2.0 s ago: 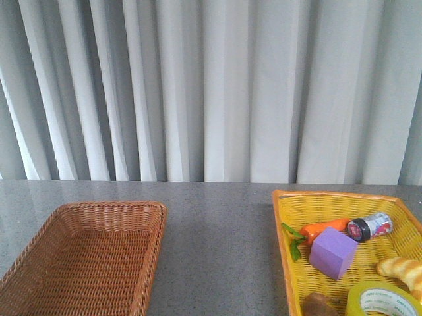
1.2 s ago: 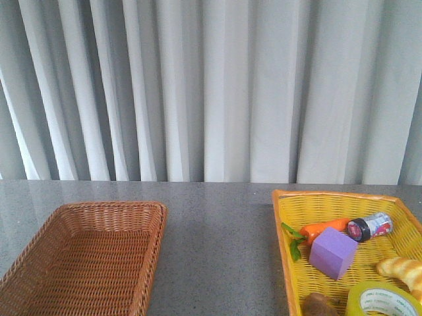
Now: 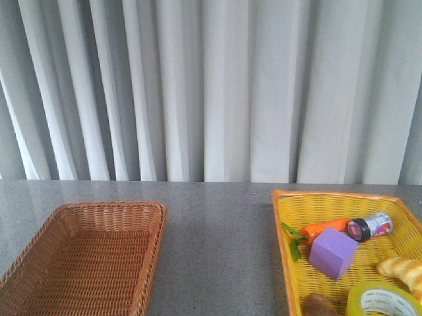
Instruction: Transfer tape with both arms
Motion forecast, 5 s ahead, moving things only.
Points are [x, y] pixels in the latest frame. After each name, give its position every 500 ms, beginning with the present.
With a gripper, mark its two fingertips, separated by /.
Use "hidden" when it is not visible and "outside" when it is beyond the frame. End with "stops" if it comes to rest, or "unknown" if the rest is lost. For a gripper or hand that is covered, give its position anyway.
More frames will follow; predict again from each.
yellow tape roll: [384, 308] [384, 308] [384, 308] [384, 308] [384, 308] [384, 308] [384, 308] [384, 308] [382, 309] [382, 310] [328, 301]
robot's right gripper: outside outside outside outside outside outside [407, 307]/outside outside outside outside [397, 239]/[411, 239]

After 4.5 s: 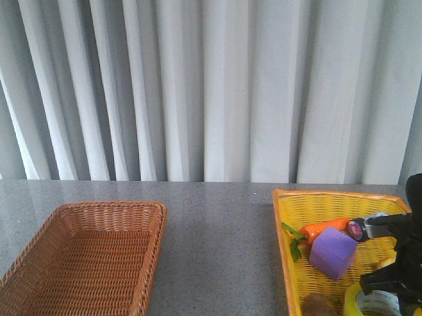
yellow tape roll: [382, 310] [328, 301] [273, 292] [220, 282] [225, 289] [236, 290] stops
robot's left gripper: outside outside outside outside outside outside outside outside [6, 252]/[46, 272] [150, 249]/[177, 274] [195, 253]/[221, 272]
robot's right gripper: outside [396, 238]/[409, 237] [293, 212]/[303, 210] [238, 268]/[247, 263] [225, 264]/[241, 255] [258, 231]/[280, 222] outside/[377, 309] outside outside stops

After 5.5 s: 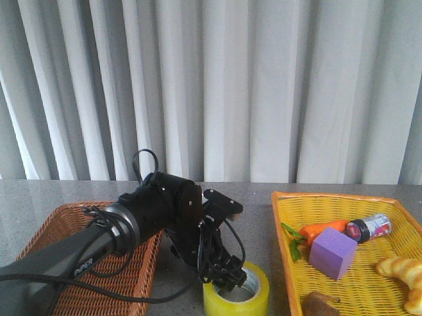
yellow tape roll: [236, 290] [232, 292] [222, 270] [172, 243] [94, 236] [98, 262] [100, 282] stops
robot's left gripper: [205, 267]/[230, 285] [213, 280]/[223, 287] [208, 265]/[217, 271] [160, 198]/[169, 204] [70, 221]/[80, 226] [78, 248]/[87, 252] [75, 261]/[94, 270] [42, 222]/[74, 234] outside outside outside

